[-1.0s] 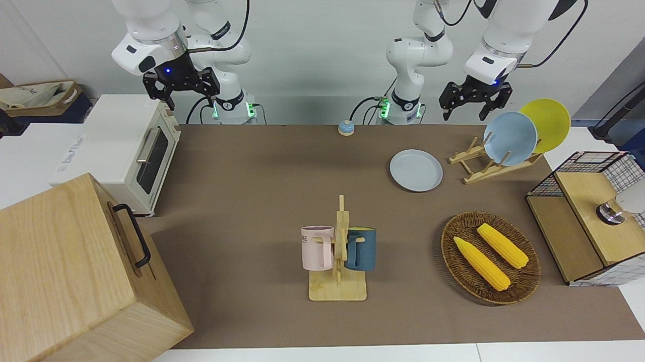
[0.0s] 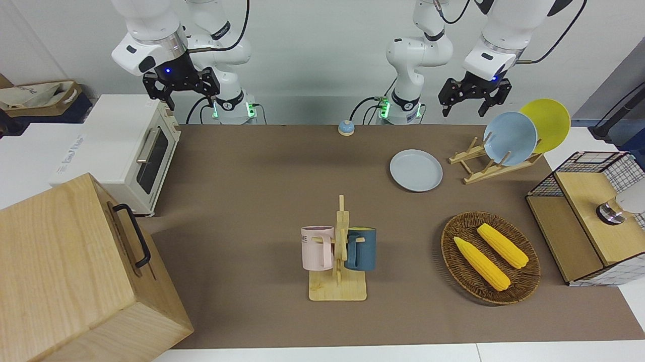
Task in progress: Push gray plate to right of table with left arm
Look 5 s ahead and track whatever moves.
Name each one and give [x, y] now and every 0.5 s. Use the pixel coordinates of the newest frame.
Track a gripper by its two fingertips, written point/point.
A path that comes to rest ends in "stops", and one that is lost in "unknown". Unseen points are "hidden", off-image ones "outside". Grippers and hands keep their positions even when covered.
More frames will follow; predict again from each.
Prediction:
gray plate: [416, 170] [416, 170] [416, 170] [416, 170] [416, 170] [416, 170] [416, 170] [416, 171] [368, 174] [313, 179] [294, 181]
right gripper: [444, 117]/[481, 117] [446, 120]/[481, 120] [440, 127]/[472, 128] [435, 142]/[463, 142] [429, 154]/[455, 155] [427, 167]/[450, 167] [436, 171]/[441, 171] [437, 171]/[441, 171] [388, 170]/[392, 170] [333, 172]/[337, 172] [313, 173]/[324, 171]

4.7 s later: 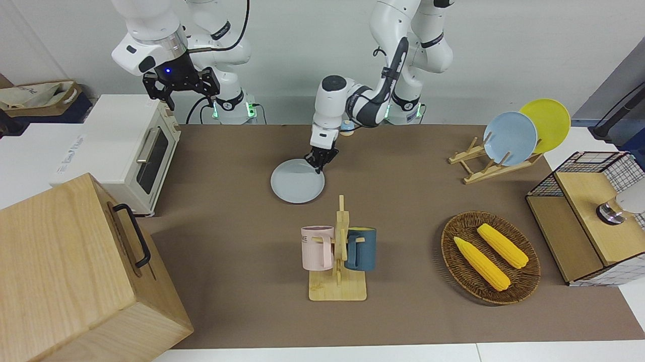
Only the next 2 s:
right gripper: [316, 173]/[321, 173] [312, 174]/[326, 170] [314, 171]/[338, 166] [361, 153]/[391, 150] [405, 145]/[437, 144]

